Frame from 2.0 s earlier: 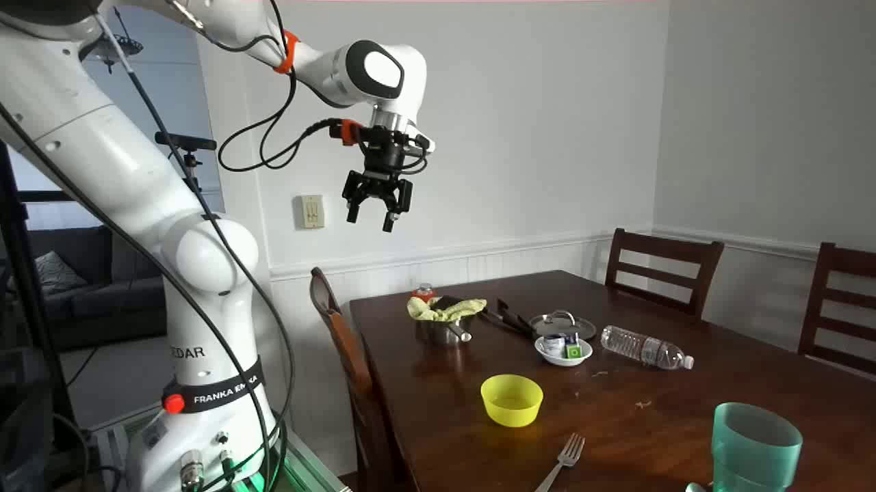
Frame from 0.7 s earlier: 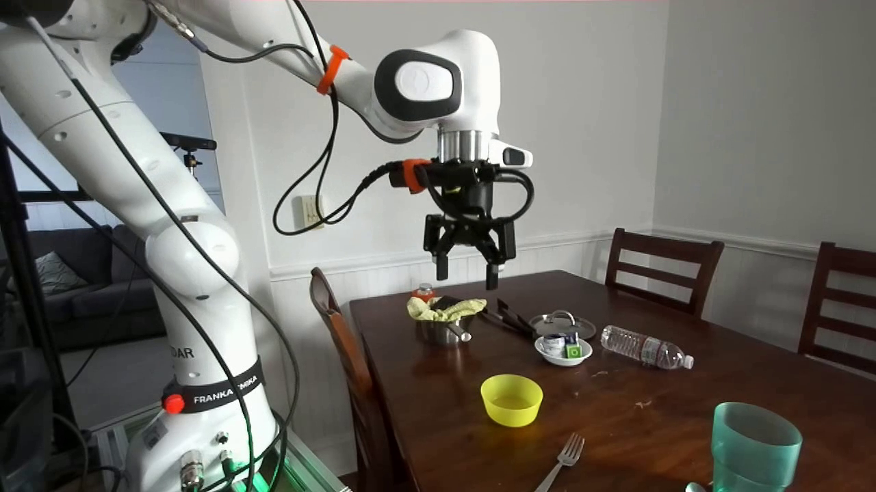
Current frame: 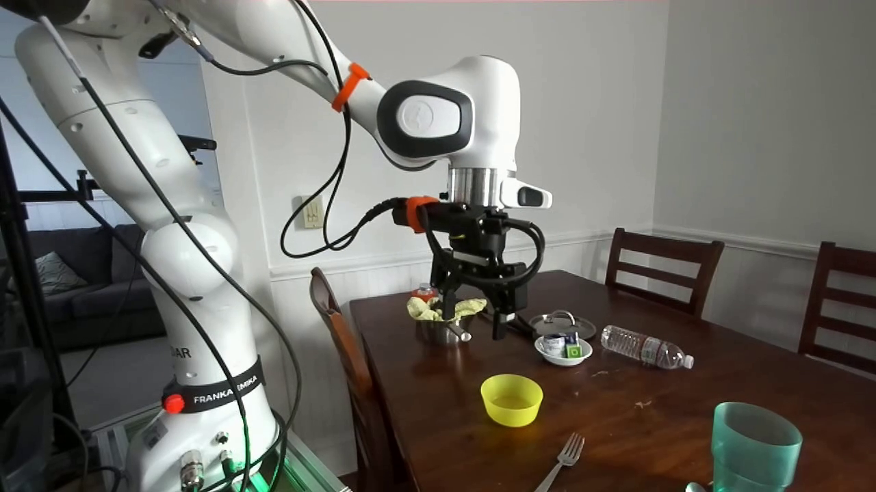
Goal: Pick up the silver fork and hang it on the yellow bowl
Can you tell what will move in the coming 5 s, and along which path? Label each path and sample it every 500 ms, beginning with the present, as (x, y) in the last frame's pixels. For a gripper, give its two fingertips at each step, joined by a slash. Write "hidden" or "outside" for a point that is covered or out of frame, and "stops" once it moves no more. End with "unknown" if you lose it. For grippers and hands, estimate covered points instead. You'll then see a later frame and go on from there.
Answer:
gripper: (499, 338)/(452, 321) (518, 362)/(482, 336) (550, 416)/(527, 385) (563, 444)/(550, 415) (575, 453)/(568, 425) (577, 451)/(574, 425) (577, 456)/(580, 433) (574, 452)/(579, 434) (571, 452)/(577, 441) (573, 458)/(576, 450) (577, 457)/(578, 453)

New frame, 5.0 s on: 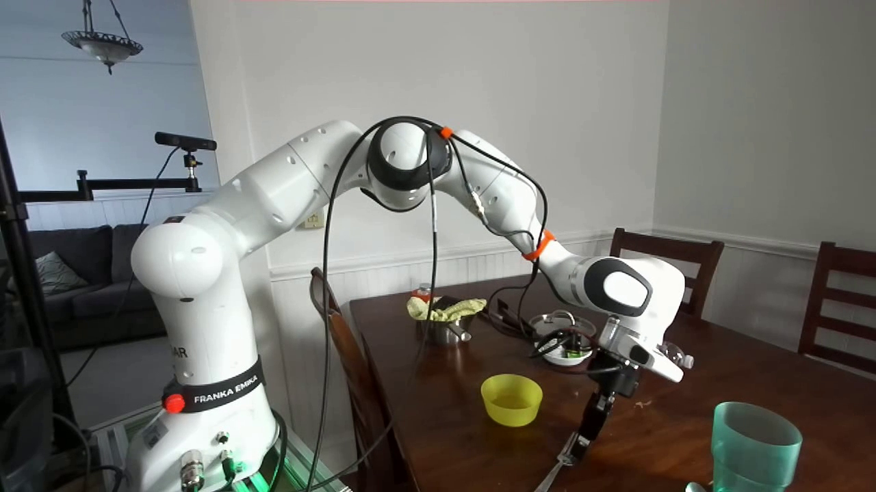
silver fork: (553, 473) (555, 473) (557, 471) (559, 456) (560, 441) (557, 456) (553, 470) (569, 473) stops
gripper: (577, 457)/(578, 453) (578, 456)/(579, 453) (580, 454)/(581, 452) (582, 442)/(582, 441) (575, 408)/(574, 406) (556, 395)/(554, 393) (541, 385)/(539, 383) (529, 378)/(528, 376) (560, 394)/(545, 384) (585, 420)/(546, 394) (581, 433)/(538, 405)

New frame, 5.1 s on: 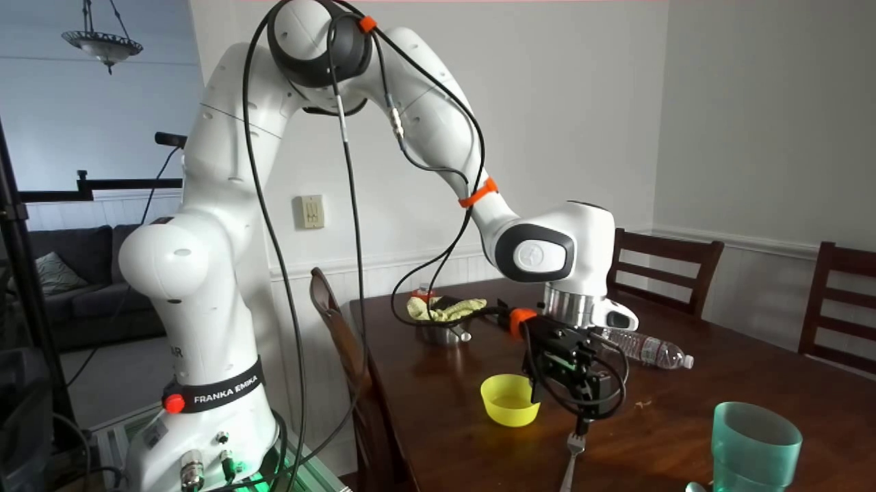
silver fork: (569, 473) (569, 473) (569, 473) (569, 473) (567, 473) (558, 464) (552, 447) (545, 435) (536, 428) stops
gripper: (580, 433)/(538, 405) (585, 445)/(541, 419) (595, 447)/(549, 426) (593, 452)/(558, 437) (591, 449)/(570, 441) (580, 440)/(564, 434) (565, 418)/(549, 414) (553, 402)/(537, 400) (534, 389)/(519, 390) (524, 392)/(510, 393) (524, 392)/(510, 393)

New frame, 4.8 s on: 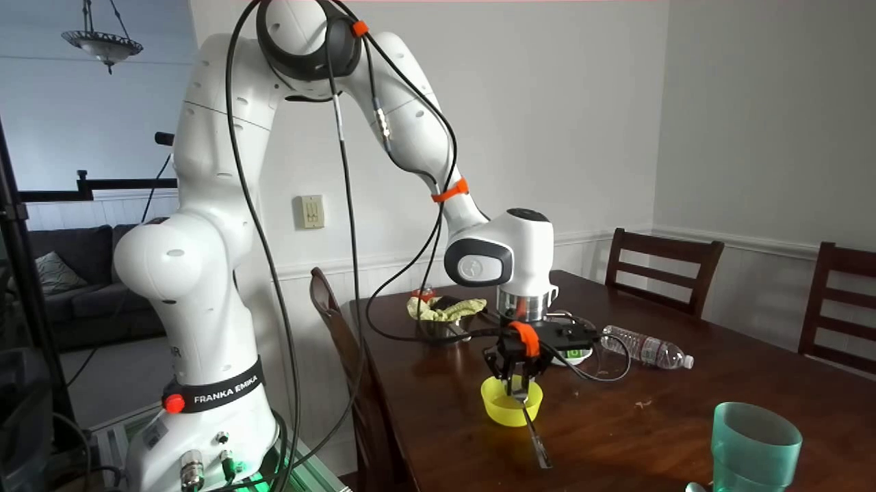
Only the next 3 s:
silver fork: (532, 428) (532, 429) (530, 432) (528, 434) (532, 445) stops
gripper: (524, 392)/(510, 393) (524, 392)/(510, 393) (522, 393)/(508, 394) (521, 393)/(506, 394) (526, 391)/(502, 393) (536, 386)/(493, 389) (546, 376)/(498, 374)

